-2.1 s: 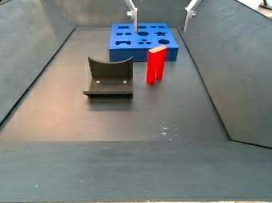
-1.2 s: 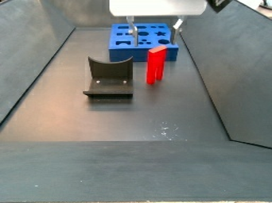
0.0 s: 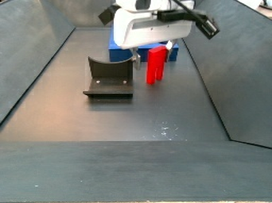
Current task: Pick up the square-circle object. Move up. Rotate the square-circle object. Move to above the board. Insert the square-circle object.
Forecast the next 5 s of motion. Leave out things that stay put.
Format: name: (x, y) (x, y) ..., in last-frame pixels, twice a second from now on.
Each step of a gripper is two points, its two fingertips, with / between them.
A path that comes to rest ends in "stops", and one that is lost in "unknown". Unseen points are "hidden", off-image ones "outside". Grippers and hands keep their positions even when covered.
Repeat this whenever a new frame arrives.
red two-pronged square-circle peg: (156, 65) (152, 64) (153, 65) (155, 61) (160, 47) (167, 31) (176, 8) (178, 4) stops
gripper: (139, 68)/(163, 61) (145, 64)/(156, 61) (146, 64)/(156, 61) (148, 63)/(159, 60) (148, 46)/(160, 43) (161, 29)/(173, 27) (170, 0)/outside outside outside outside outside

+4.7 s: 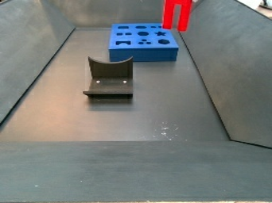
red two-pronged square-circle peg: (177, 3) (176, 3) (175, 3) (175, 3) (175, 3) (175, 3) (176, 3) (176, 5) (175, 17) (174, 30) (173, 45)
gripper: outside outside outside outside outside outside outside outside outside (184, 24)/(168, 25) (180, 46)/(165, 47)

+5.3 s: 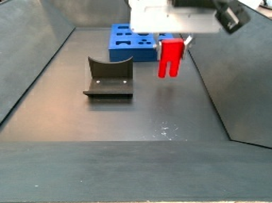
red two-pronged square-circle peg: (171, 56) (169, 66) stops
gripper: (178, 57)/(164, 57) (183, 66)/(154, 67) (187, 50)/(155, 50) (189, 39)/(157, 40) (186, 37)/(160, 43) (182, 35)/(164, 45) (177, 34)/(170, 46) (171, 33)/(176, 47) (166, 33)/(182, 47) (162, 34)/(187, 46) (159, 36)/(190, 44)

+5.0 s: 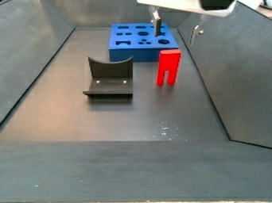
red two-pronged square-circle peg: (169, 66) (169, 66) (169, 66) (169, 66) (169, 57) (170, 41) (171, 24) (172, 4) hidden hidden hidden
gripper: (159, 36)/(190, 44) (157, 38)/(191, 42) (157, 40)/(191, 41) (156, 56)/(188, 56) (163, 67)/(176, 67) (161, 49)/(176, 49) (162, 22)/(179, 23) outside outside outside outside

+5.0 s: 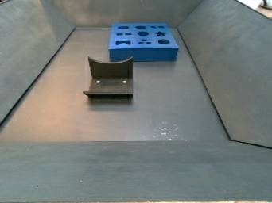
red two-pronged square-circle peg: hidden hidden hidden (153, 2) (156, 11) (160, 13) (163, 18) (167, 22) (166, 24) (166, 25) (165, 26)
blue board with shaped holes: (144, 42) (144, 42) (144, 42) (144, 42) (144, 42) (145, 42) (149, 42) (153, 42) stops
gripper: outside outside outside outside (151, 12)/(160, 11) (155, 12)/(165, 11) (154, 13)/(163, 13) (161, 21)/(171, 21) (165, 24)/(174, 25) (160, 25)/(169, 26) (160, 25)/(169, 26)

